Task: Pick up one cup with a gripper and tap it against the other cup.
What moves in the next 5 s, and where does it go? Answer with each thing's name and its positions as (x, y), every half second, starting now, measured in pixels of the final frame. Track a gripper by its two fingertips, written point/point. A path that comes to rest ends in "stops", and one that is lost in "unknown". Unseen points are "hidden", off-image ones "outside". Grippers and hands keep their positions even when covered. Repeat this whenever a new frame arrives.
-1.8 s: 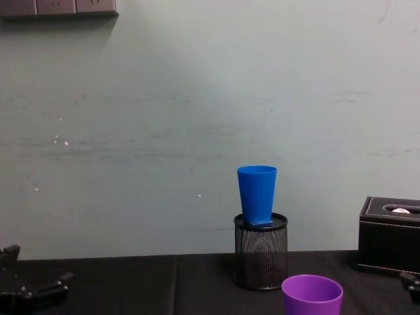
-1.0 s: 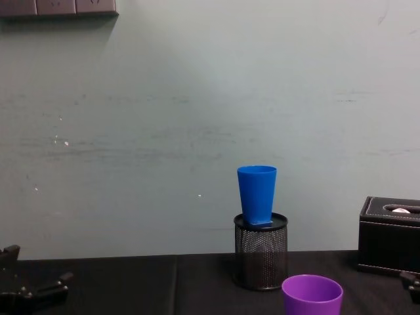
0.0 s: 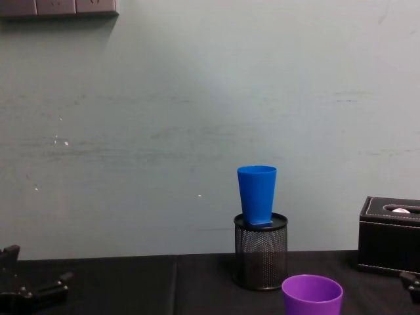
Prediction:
right gripper: (404, 279)/(419, 259) (404, 279)/(419, 259) (404, 279)/(419, 259) (404, 279)/(419, 259) (404, 279)/(419, 259) (404, 277)/(419, 258) (405, 264)/(419, 247) (412, 289)/(419, 268) (361, 311)/(387, 294) (324, 314)/(359, 299) (303, 314)/(339, 294)

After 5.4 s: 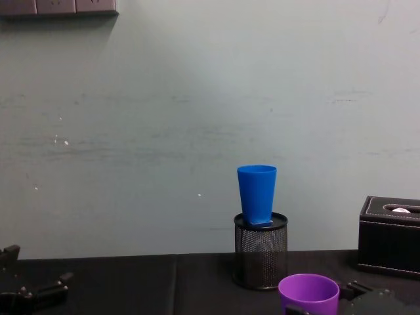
purple plastic cup: (308, 310) (309, 311) (311, 312) (311, 312) (311, 311) (311, 311) (309, 292) (305, 246) (300, 208) stops
right gripper: (288, 313)/(324, 288) (286, 314)/(321, 289) (285, 314)/(321, 287) (284, 313)/(320, 287) (285, 313)/(320, 287) (287, 311)/(317, 289) (286, 288)/(314, 270) (282, 234)/(310, 219) (277, 191)/(307, 178) stops

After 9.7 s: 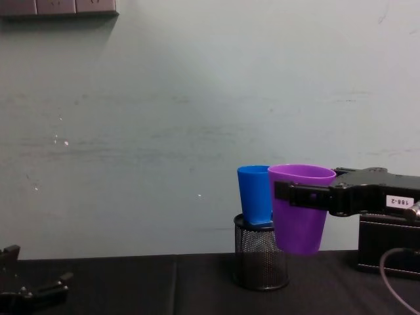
purple plastic cup: (301, 208) (301, 208) (301, 208) (301, 208) (298, 208) (292, 205) (281, 195) (275, 186) (271, 178) (267, 169) (267, 167)
right gripper: (278, 190)/(307, 177) (278, 190)/(307, 177) (278, 190)/(307, 177) (278, 190)/(307, 177) (275, 191)/(304, 178) (269, 187)/(298, 175) (259, 178)/(285, 168) (255, 170)/(280, 161) (251, 162)/(276, 154) (248, 154)/(272, 147) (248, 151)/(272, 145)

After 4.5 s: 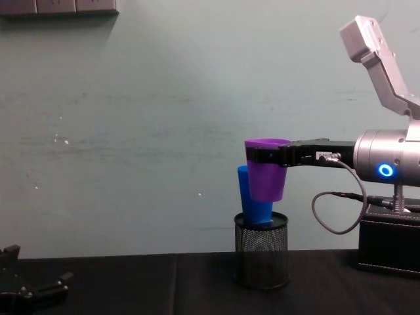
purple plastic cup: (267, 169) (267, 167) (267, 164) (266, 161) (263, 160) (262, 160) (262, 160) (262, 160) (262, 160) (262, 160) (257, 179)
right gripper: (248, 154)/(272, 147) (248, 151)/(272, 145) (249, 149)/(272, 143) (247, 146)/(270, 140) (245, 144)/(268, 139) (244, 145)/(267, 140) (244, 145)/(267, 140) (244, 145)/(267, 140) (244, 145)/(267, 140) (244, 145)/(267, 140) (238, 163)/(262, 155)

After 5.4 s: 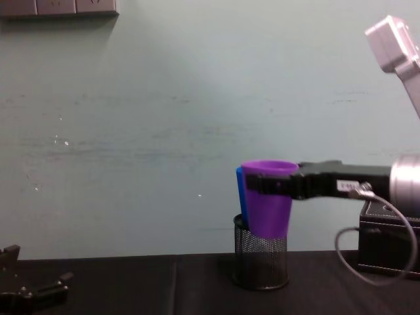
purple plastic cup: (269, 198) (292, 245) (299, 285) (299, 299) (299, 305) (298, 312) (300, 313) (302, 314) stops
right gripper: (248, 182)/(274, 171) (269, 229)/(297, 215) (276, 277)/(304, 258) (277, 294)/(305, 273) (276, 303)/(304, 281) (276, 311)/(303, 289) (274, 312)/(306, 288) (272, 311)/(309, 285) (270, 302)/(312, 275) (295, 252)/(342, 233) (329, 251)/(382, 235)

